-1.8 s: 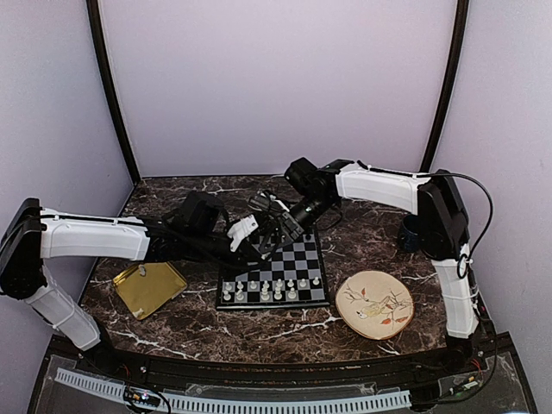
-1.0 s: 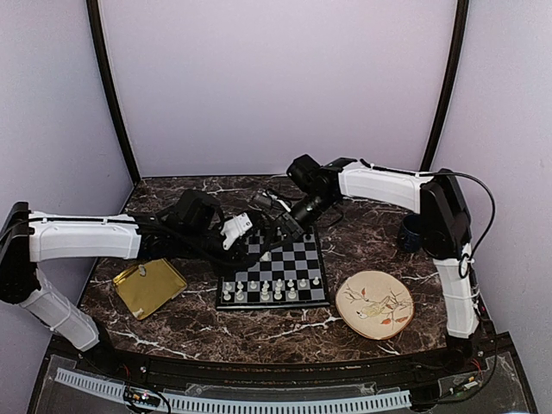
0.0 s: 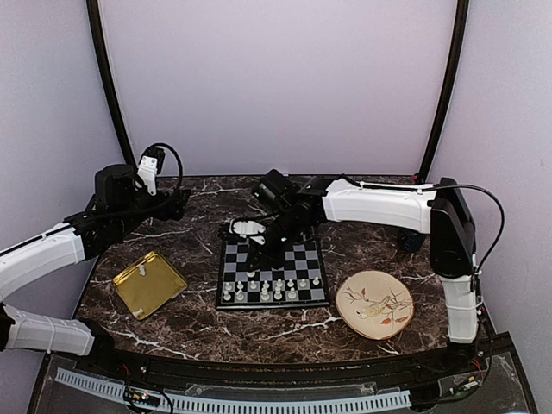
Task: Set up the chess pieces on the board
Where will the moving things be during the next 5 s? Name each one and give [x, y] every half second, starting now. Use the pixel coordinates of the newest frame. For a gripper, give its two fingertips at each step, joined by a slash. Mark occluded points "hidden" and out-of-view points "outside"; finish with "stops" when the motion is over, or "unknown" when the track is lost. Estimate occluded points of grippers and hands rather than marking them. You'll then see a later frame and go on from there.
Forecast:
white chess bishop: [251, 272] [250, 285] [251, 288] [251, 291] [253, 295] stops
robot's left gripper: [158, 183]/[190, 191] [136, 183]/[171, 186] [136, 178]/[170, 184] [139, 178]/[172, 186] [141, 178]/[173, 186] [142, 179]/[174, 187] [143, 182]/[177, 189] [127, 220]/[151, 219] [128, 263]/[144, 259] [135, 267]/[145, 265] [138, 271]/[147, 269]
robot's right gripper: [248, 269]/[248, 267] [246, 283]/[246, 280] [247, 286]/[247, 283] [247, 291]/[247, 287] [249, 294]/[249, 291] [250, 296]/[250, 289] [250, 292]/[250, 283] [297, 253]/[298, 244] [300, 260]/[301, 251] stops

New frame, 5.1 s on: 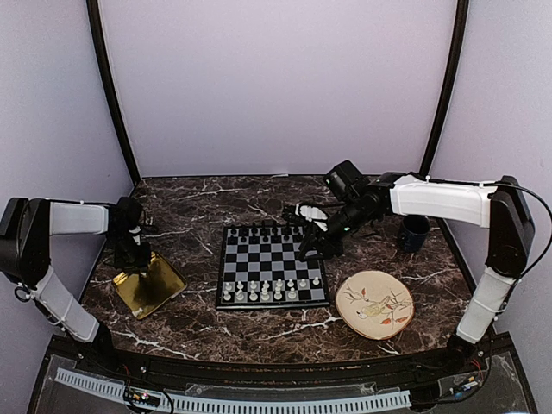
white chess knight: [142, 272] [157, 268] [203, 257] hidden hidden hidden hidden hidden [274, 234] stops
robot's left gripper: [140, 272]/[148, 270] [151, 268]/[155, 267] [201, 254]/[204, 255] [251, 264]/[253, 264] [260, 262]/[261, 261] [261, 267]/[262, 266] [259, 268]/[262, 266] [241, 241]/[246, 244] [246, 225]/[248, 240] [265, 225]/[265, 239] [274, 232]/[274, 243]
robot's right gripper: [300, 259]/[301, 251] [300, 261]/[301, 253] [299, 260]/[300, 249] [274, 252]/[271, 235] [269, 268]/[263, 250] [265, 269]/[261, 257] [267, 270]/[265, 263] [278, 255]/[278, 249] [276, 245]/[276, 241] stops

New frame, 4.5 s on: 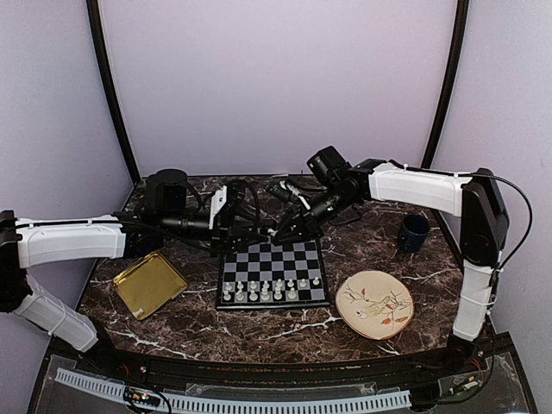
white chess knight: [273, 233] [274, 235] [273, 236] [273, 238] hidden [277, 232] [269, 243] [261, 259] stops
robot's left gripper: [264, 225]/[264, 239] [274, 233]/[274, 243] [273, 231]/[273, 244] [273, 230]/[273, 245] [274, 240]/[274, 245] [273, 238]/[274, 240] [265, 240]/[265, 242] [260, 258]/[260, 260] [259, 258]/[262, 265] [244, 217]/[264, 236] [169, 143]/[201, 133]
robot's right gripper: [274, 243]/[274, 239] [275, 245]/[275, 241] [274, 247]/[273, 243] [275, 249]/[274, 244] [275, 250]/[274, 246] [279, 254]/[278, 246] [309, 223]/[309, 213] [310, 225]/[311, 215] [311, 225]/[311, 215] [309, 221]/[310, 211] [300, 228]/[303, 221]

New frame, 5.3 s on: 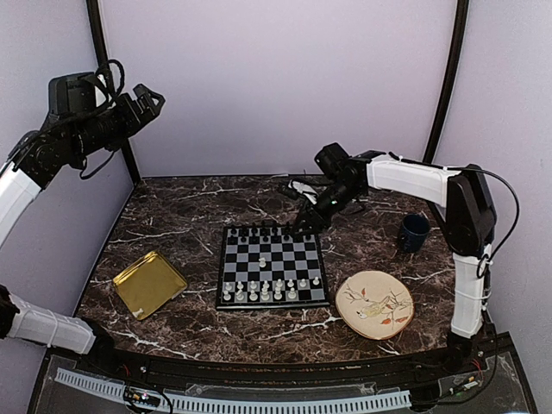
white chess knight: [262, 262] [262, 262] [262, 262] [262, 262] [262, 262] [266, 260] [296, 266] [306, 280] [306, 289] stops
robot's left gripper: [136, 124]/[164, 99] [135, 115]/[165, 94] [152, 164]/[186, 165] [157, 177]/[191, 179] [168, 176]/[196, 181] [169, 176]/[195, 181] [171, 177]/[192, 177] [174, 186]/[196, 185] stops
robot's right gripper: [292, 236]/[294, 229] [272, 247]/[274, 239] [264, 257]/[266, 248] [261, 269]/[262, 259] [261, 265]/[261, 260] [261, 259]/[261, 258] [299, 254]/[299, 253] [307, 284]/[307, 282] [303, 287]/[303, 285] [304, 291]/[304, 288] [303, 293]/[303, 290]

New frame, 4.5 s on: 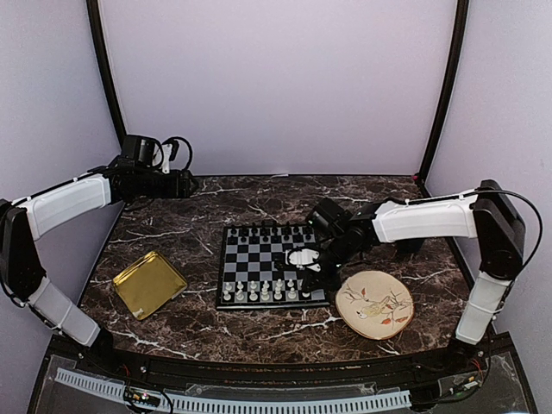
white chess rook: [138, 312] [138, 312] [138, 312] [138, 312] [138, 312] [138, 312] [160, 297] [186, 278] [195, 271] stops
square gold tray: [149, 285] [149, 285] [149, 285] [149, 285] [149, 285] [149, 285] [159, 277] [171, 268] stops
robot's left gripper: [177, 186]/[198, 185] [177, 186]/[198, 185] [177, 189]/[197, 188] [159, 226]/[176, 224] [156, 249]/[170, 253] [160, 266]/[167, 269] [173, 271]/[177, 272] [187, 249]/[194, 251] [182, 248]/[198, 250] [177, 267]/[191, 263] [185, 262]/[194, 253]
robot's right gripper: [304, 291]/[304, 288] [303, 293]/[303, 290] [305, 293]/[304, 286] [317, 253]/[318, 244] [321, 256]/[322, 247] [321, 256]/[321, 248] [321, 259]/[321, 250] [322, 259]/[322, 251] [322, 261]/[322, 252] stops

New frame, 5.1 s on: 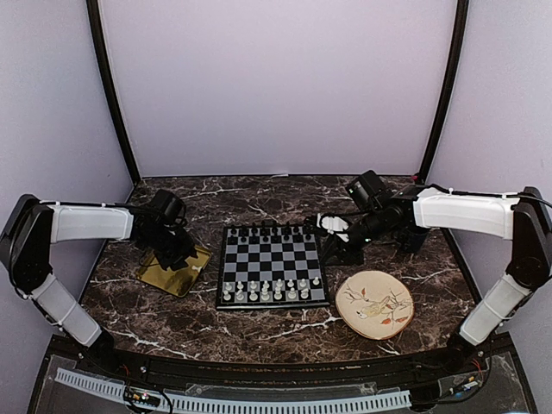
white chess rook: [197, 268] [197, 268] [196, 267] [198, 264] [214, 257] [231, 255] [242, 262] [247, 269] stops
robot's left gripper: [187, 264]/[195, 256] [188, 267]/[196, 259] [193, 269]/[198, 263] [196, 264]/[198, 261] [206, 244]/[209, 243] [230, 248]/[232, 250] [243, 256]/[245, 257] [242, 252]/[249, 258] [232, 168]/[248, 175] [177, 178]/[199, 178] [173, 170]/[195, 170]
robot's right gripper: [322, 264]/[322, 255] [322, 264]/[322, 256] [322, 269]/[323, 261] [322, 269]/[323, 261] [322, 269]/[323, 261] [322, 271]/[323, 263] [323, 276]/[323, 268] [322, 275]/[323, 268] [295, 229]/[297, 218] [265, 225]/[272, 208] [247, 269]/[250, 254]

